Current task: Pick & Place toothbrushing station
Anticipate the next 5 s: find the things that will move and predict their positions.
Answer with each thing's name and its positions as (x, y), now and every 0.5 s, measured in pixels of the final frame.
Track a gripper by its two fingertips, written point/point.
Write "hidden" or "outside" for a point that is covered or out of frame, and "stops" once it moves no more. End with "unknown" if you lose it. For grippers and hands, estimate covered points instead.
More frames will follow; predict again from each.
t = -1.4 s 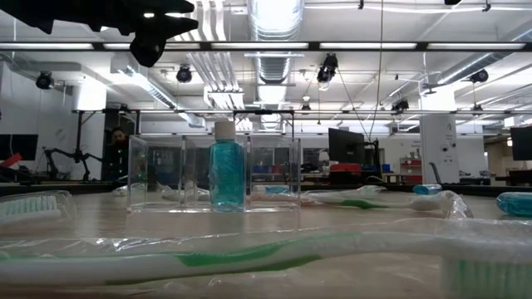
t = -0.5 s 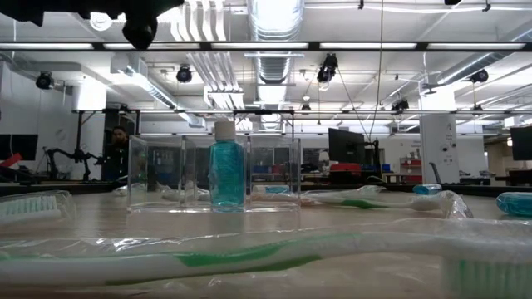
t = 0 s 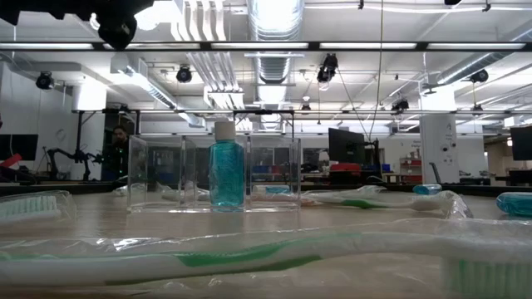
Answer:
robot's left gripper: outside (146, 0)/outside (154, 21)/(149, 5) (186, 50)/(184, 41) (223, 88)/(225, 81) (258, 125)/(263, 119) (251, 150)/(257, 145) (243, 156)/(250, 152) (246, 156)/(252, 152) stops

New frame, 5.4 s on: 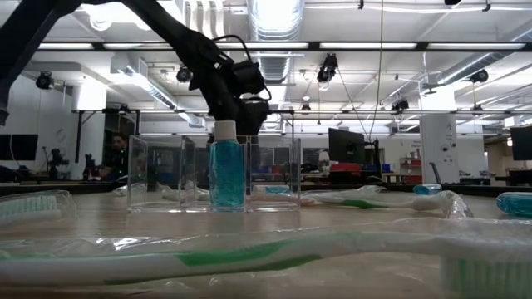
robot's left gripper: (250, 169)/(257, 165) (252, 180)/(261, 175) (251, 180)/(261, 176) (252, 187)/(261, 182) (249, 190)/(259, 186) (252, 190)/(262, 186) (256, 188)/(260, 186) (257, 188)/(260, 186) (253, 191)/(259, 188) stops

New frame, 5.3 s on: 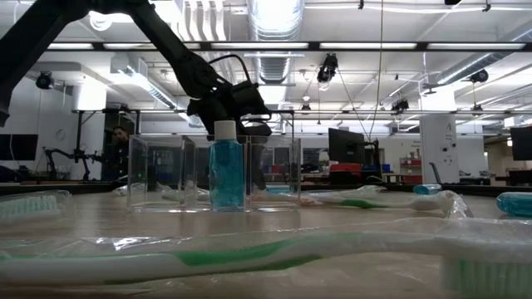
small blue mouthwash bottle with white cap: (274, 189) (274, 189) (272, 189) (267, 177) (255, 157) (224, 116) (210, 72) (170, 47) (171, 73) (177, 92) (181, 105)
robot's left gripper: (253, 193)/(262, 187) (253, 197)/(262, 192) (253, 198)/(258, 195) (246, 193)/(251, 190) (233, 150)/(237, 148) (196, 109)/(199, 106) (189, 56)/(188, 52) (146, 48)/(142, 41) (146, 68)/(143, 61) (146, 91)/(142, 83) (153, 99)/(149, 92)

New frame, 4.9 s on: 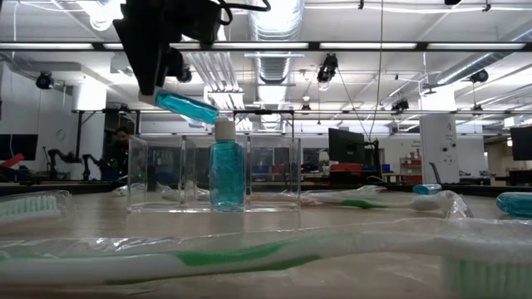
small blue mouthwash bottle with white cap: (180, 105) (185, 104) (197, 99) (222, 70) (231, 68) stops
robot's left gripper: (153, 99)/(149, 92) (160, 98)/(157, 92) (171, 94)/(168, 87) (195, 70)/(194, 62) (202, 68)/(201, 60) (205, 70)/(205, 63) stops
robot's right gripper: outside outside outside outside outside outside outside (331, 42)/(331, 45) (328, 34)/(328, 37) (328, 32)/(327, 35) (325, 28)/(324, 30)

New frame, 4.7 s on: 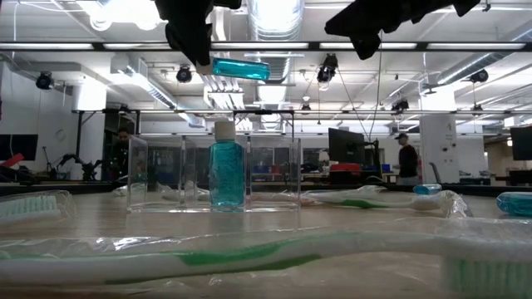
robot's right gripper: (325, 28)/(324, 30) (335, 12)/(333, 15) (340, 3)/(338, 6) outside (336, 51)/(335, 53) (336, 50)/(335, 52) (344, 45)/(342, 48) (341, 44)/(340, 47) (335, 36)/(333, 38) (326, 37)/(325, 59) (322, 20)/(321, 57)

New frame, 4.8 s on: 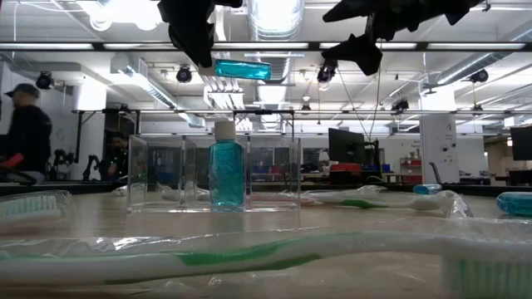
robot's right gripper: (322, 22)/(321, 56) (322, 19)/(320, 57) (317, 24)/(321, 59) (302, 62)/(314, 97) (268, 35)/(275, 81) (266, 28)/(271, 75) (258, 56)/(270, 101) (258, 54)/(269, 99) (259, 56)/(265, 86) (258, 52)/(263, 80) (259, 59)/(262, 74)

